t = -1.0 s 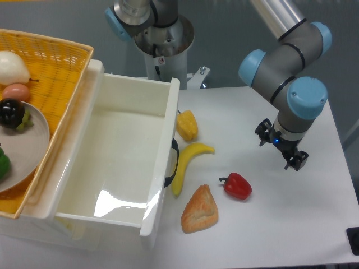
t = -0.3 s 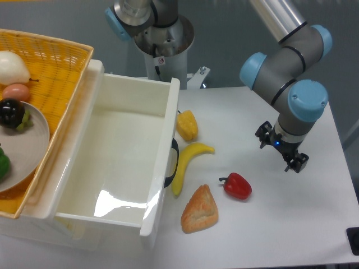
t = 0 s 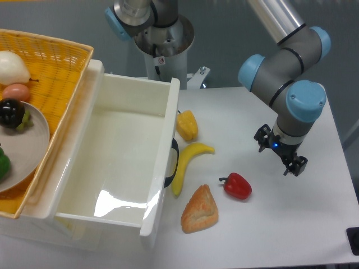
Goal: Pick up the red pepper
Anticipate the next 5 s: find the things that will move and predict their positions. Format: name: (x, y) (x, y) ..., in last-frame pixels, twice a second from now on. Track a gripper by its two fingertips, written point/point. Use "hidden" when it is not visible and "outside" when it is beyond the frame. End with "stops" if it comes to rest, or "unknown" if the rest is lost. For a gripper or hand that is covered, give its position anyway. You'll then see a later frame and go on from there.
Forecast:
gripper: (286, 172)/(263, 151) (275, 177)/(253, 155) (255, 192)/(240, 166) (246, 196)/(244, 168) (243, 198)/(247, 170) (238, 200)/(245, 173) (240, 198)/(248, 172) (237, 198)/(245, 172) (235, 199)/(243, 172) (236, 196)/(242, 177) (238, 192)/(241, 182)

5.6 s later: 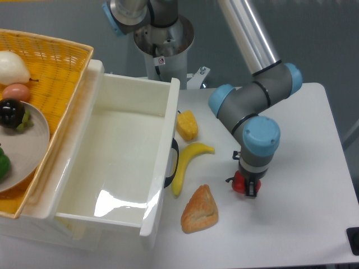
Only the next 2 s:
red bell pepper: (246, 183) (260, 173) (273, 164) (280, 155) (285, 148)
gripper: (247, 187)/(247, 181) (269, 176)/(267, 170) (279, 165)/(276, 161) (289, 152)/(285, 148) (291, 150)/(286, 145)

